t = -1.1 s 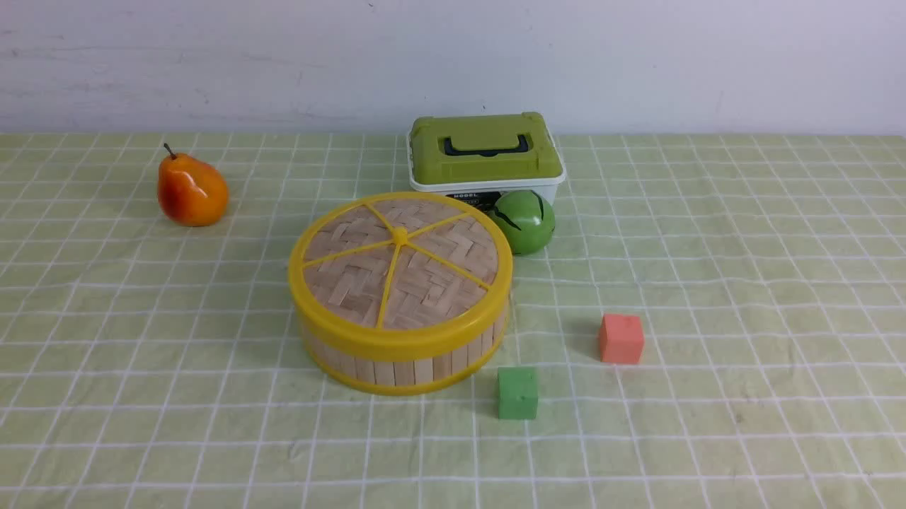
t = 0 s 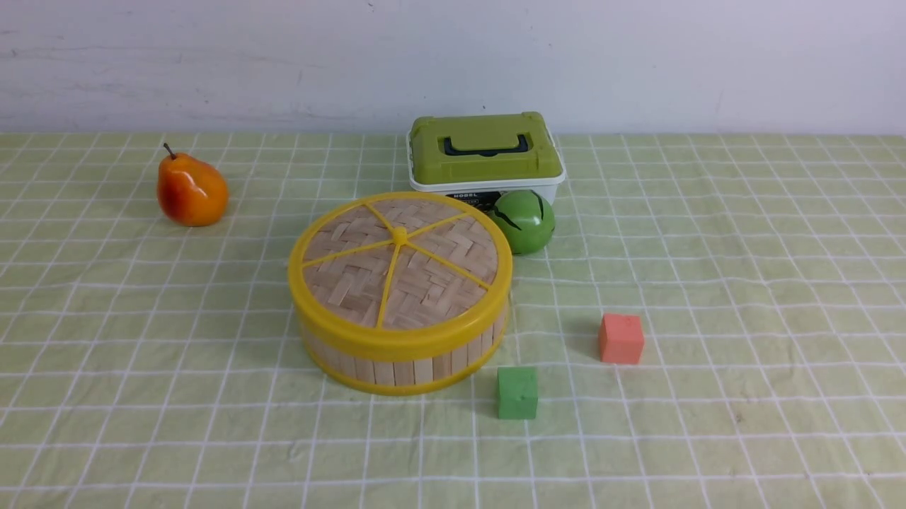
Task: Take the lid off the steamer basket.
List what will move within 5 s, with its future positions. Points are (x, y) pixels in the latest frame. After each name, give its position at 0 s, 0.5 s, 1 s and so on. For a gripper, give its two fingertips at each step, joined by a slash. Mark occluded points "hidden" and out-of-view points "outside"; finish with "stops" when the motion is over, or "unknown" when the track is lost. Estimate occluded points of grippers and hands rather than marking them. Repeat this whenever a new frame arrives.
yellow-rimmed woven steamer lid: (401, 273) (401, 273) (401, 273) (401, 273) (401, 273) (401, 273) (401, 273) (400, 273) (369, 231) (289, 181) (223, 278)
robot's left gripper: outside outside/(7, 495) outside outside (267, 196)/(267, 196) (360, 185)/(368, 187) (368, 222)/(410, 232) (393, 236)/(407, 239) (392, 184)/(405, 186) (189, 155)/(204, 156) (166, 308)/(180, 306)

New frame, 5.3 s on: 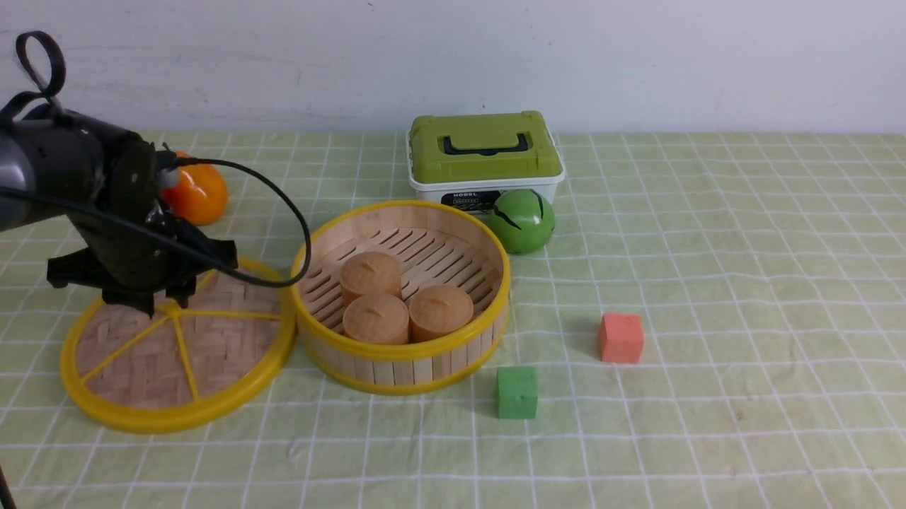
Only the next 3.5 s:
robot's left gripper: (153, 304)/(185, 300) outside/(17, 93) outside outside (1, 473)/(1, 473) outside stops

